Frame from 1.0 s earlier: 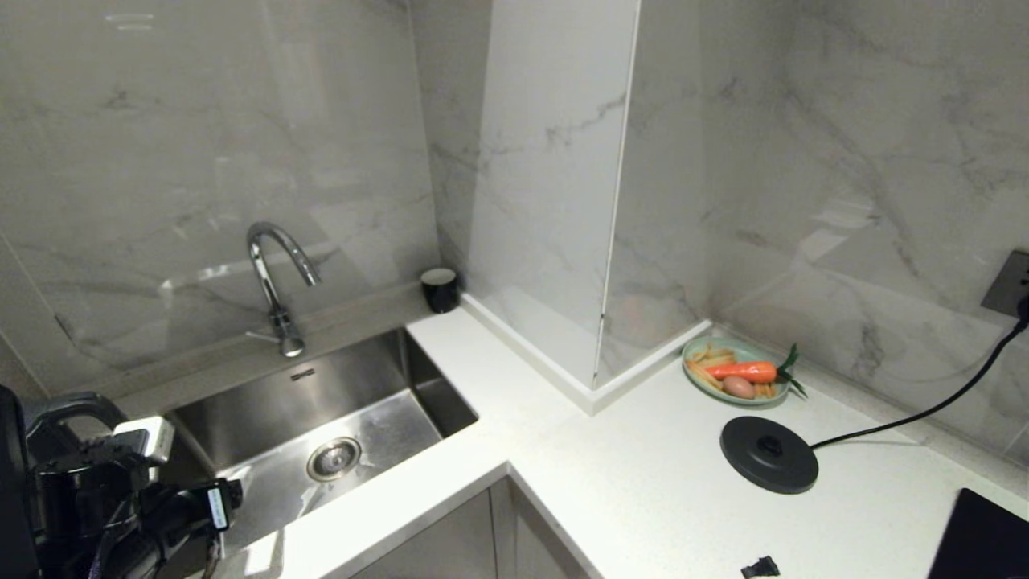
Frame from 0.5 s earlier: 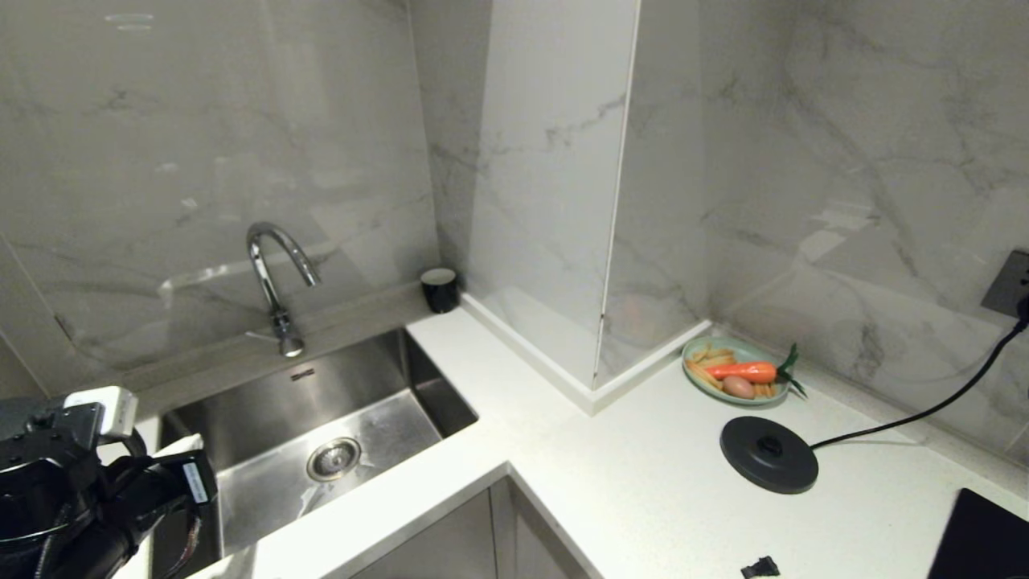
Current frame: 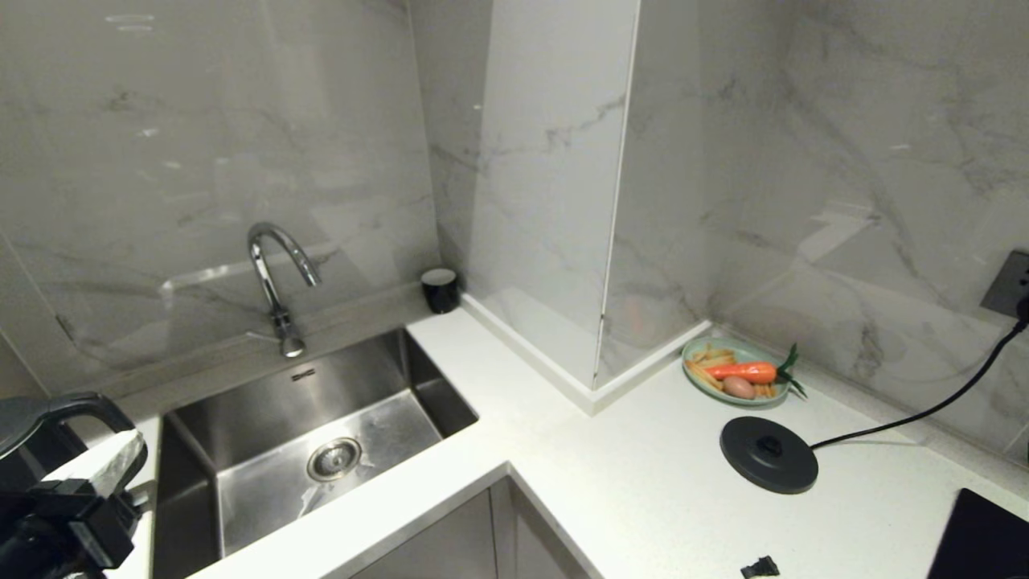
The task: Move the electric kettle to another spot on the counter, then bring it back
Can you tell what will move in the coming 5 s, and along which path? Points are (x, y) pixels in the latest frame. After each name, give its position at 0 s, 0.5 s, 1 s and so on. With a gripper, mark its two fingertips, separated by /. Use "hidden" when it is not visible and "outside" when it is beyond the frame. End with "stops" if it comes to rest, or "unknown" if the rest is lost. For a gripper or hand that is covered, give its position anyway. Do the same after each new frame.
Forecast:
robot's left gripper: (130, 424)/(134, 424) outside outside outside outside stops

